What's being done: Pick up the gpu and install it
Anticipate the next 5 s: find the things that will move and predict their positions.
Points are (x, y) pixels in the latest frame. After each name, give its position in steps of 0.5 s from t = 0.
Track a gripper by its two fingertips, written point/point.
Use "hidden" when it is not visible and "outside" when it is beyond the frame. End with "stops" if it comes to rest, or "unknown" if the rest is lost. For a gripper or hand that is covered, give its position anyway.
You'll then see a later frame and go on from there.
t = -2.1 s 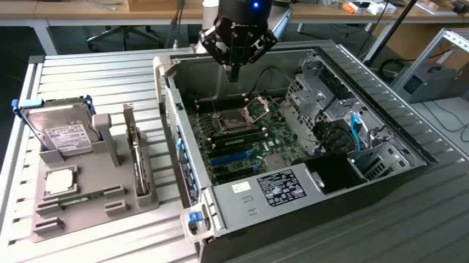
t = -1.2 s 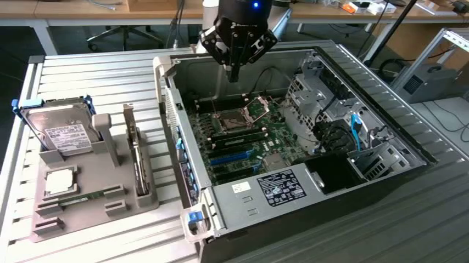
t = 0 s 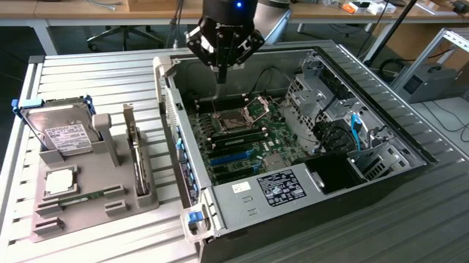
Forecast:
gripper: (219, 78)/(219, 78) (202, 80)/(202, 80) (190, 81)/(190, 81) (180, 82)/(180, 82) (171, 83)/(171, 83) (162, 83)/(162, 83) (148, 85)/(147, 85) (138, 85)/(137, 85) (125, 87)/(125, 87) (120, 87)/(120, 87) (120, 91)/(120, 91)

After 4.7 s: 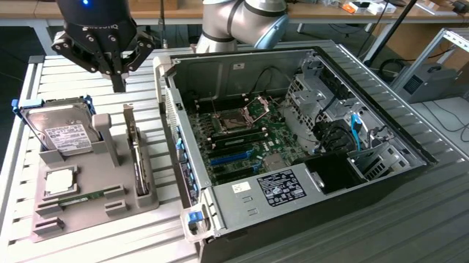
gripper: (120, 87)/(120, 87) (120, 93)/(120, 94) (120, 100)/(119, 100) (119, 105)/(119, 105) (118, 110)/(118, 110) (118, 110)/(118, 110) (127, 109)/(108, 111) (129, 109)/(106, 111) (131, 114)/(108, 116) (132, 118)/(109, 120) (133, 123)/(111, 125)

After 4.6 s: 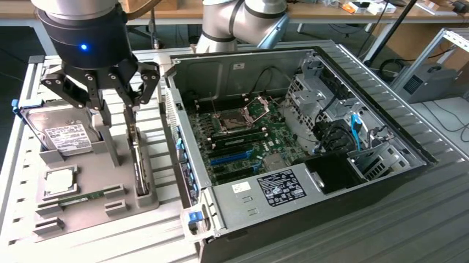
gripper: (132, 119)/(110, 121) (133, 124)/(111, 126) (134, 128)/(113, 130) (135, 132)/(114, 134) (136, 135)/(116, 138) (137, 140)/(117, 142) (138, 145)/(119, 147) (140, 149)/(121, 151) (143, 149)/(124, 151) (144, 149)/(125, 152) (144, 152)/(125, 155)

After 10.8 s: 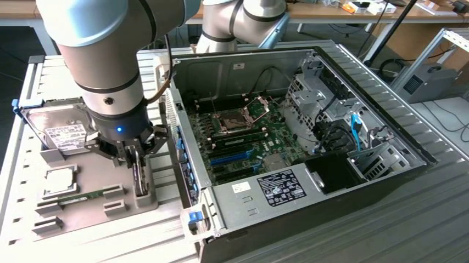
graphics card: (136, 159) (136, 159) (136, 159) (136, 159) (136, 157) (136, 156) (136, 155) (134, 150) (132, 143) (129, 133) (126, 121)
gripper: (143, 162)/(132, 163) (143, 162)/(133, 163) (142, 162)/(133, 163) (142, 162)/(133, 163) (142, 162)/(133, 164) (142, 162)/(133, 164) (142, 159)/(132, 161) (140, 152)/(129, 154) (138, 145)/(127, 147) (135, 133)/(123, 135) (132, 121)/(119, 122)

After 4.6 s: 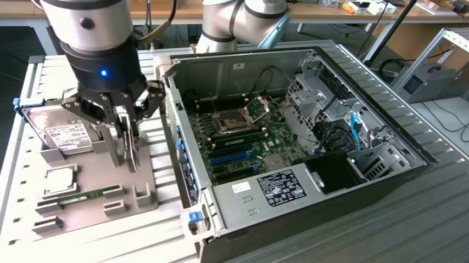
graphics card: (128, 131) (125, 119) (122, 107) (118, 96) (116, 90) (116, 86) (128, 85) (140, 84) (160, 83) (181, 81) (201, 80)
gripper: (134, 131)/(123, 133) (131, 118)/(119, 119) (128, 105)/(114, 106) (124, 92)/(111, 94) (122, 82)/(107, 83) (122, 81)/(107, 83) (129, 81)/(114, 82) (146, 79)/(132, 80) (162, 77)/(149, 78) (182, 74)/(170, 76) (200, 72)/(188, 74)

